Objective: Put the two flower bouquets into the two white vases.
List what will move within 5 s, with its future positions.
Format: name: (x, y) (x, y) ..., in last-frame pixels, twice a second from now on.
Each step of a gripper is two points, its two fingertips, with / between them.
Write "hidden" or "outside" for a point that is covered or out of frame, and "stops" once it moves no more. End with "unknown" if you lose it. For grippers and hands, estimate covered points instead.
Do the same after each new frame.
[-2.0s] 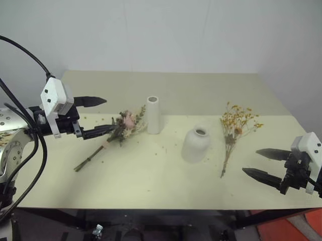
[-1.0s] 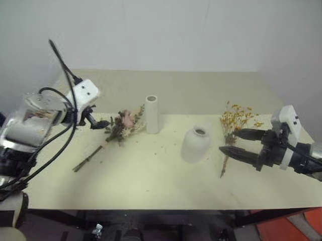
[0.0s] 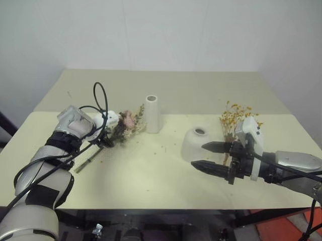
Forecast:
pink and cream flower bouquet: (119, 131) (97, 86) (69, 32) (93, 16) (115, 19) (123, 23) (128, 27) (124, 24) (132, 33) (140, 38) (151, 45)
left gripper: (105, 136)/(113, 145) (93, 96)/(98, 100) (75, 44)/(80, 46) (104, 27)/(109, 27) (127, 34)/(132, 34) (135, 41)/(140, 41) (140, 47)/(145, 48) (137, 44)/(142, 45) (142, 58)/(147, 59) (147, 65)/(152, 68) (152, 77)/(157, 81)
right gripper: (202, 146)/(191, 163) (206, 141)/(194, 157) (211, 134)/(197, 151) (232, 124)/(214, 141) (239, 124)/(219, 141) (240, 125)/(220, 143) (240, 127)/(220, 144) (240, 128)/(219, 145) (240, 127)/(219, 144) (239, 122)/(218, 140) (236, 124)/(216, 141)

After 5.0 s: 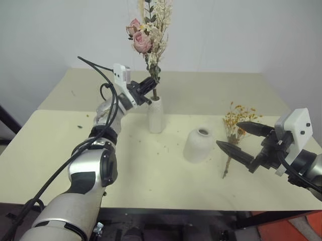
pink and cream flower bouquet: (151, 45) (149, 63) (144, 69) stops
yellow flower bouquet: (234, 131) (234, 131) (234, 131) (234, 131) (234, 131) (233, 130) (224, 129) (278, 35) (246, 44) (232, 58) (235, 95)
left gripper: (152, 77)/(157, 81) (148, 83)/(167, 89) (124, 65)/(138, 80) (130, 85)/(139, 106) (145, 101)/(149, 125) (156, 117)/(155, 144) (154, 115)/(154, 142) (157, 111)/(158, 138) (156, 113)/(157, 138) stops
right gripper: (236, 124)/(216, 141) (237, 125)/(217, 142) (238, 125)/(218, 142) (235, 131)/(220, 143) (229, 139)/(221, 146) (224, 147)/(221, 150) (225, 145)/(223, 148) (256, 67)/(252, 67) (222, 81)/(219, 81) (209, 97)/(206, 97) (211, 106)/(195, 112)

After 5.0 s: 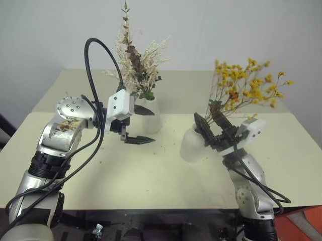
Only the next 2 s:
yellow flower bouquet: (235, 97) (220, 109) (219, 112) stops
left gripper: (154, 114)/(155, 140) (155, 114)/(156, 140) (153, 115)/(154, 140) (121, 110)/(126, 135) (105, 108)/(114, 132)
right gripper: (211, 106)/(195, 113) (214, 116)/(196, 131) (235, 123)/(217, 142) (284, 140)/(266, 160) (294, 131)/(277, 153)

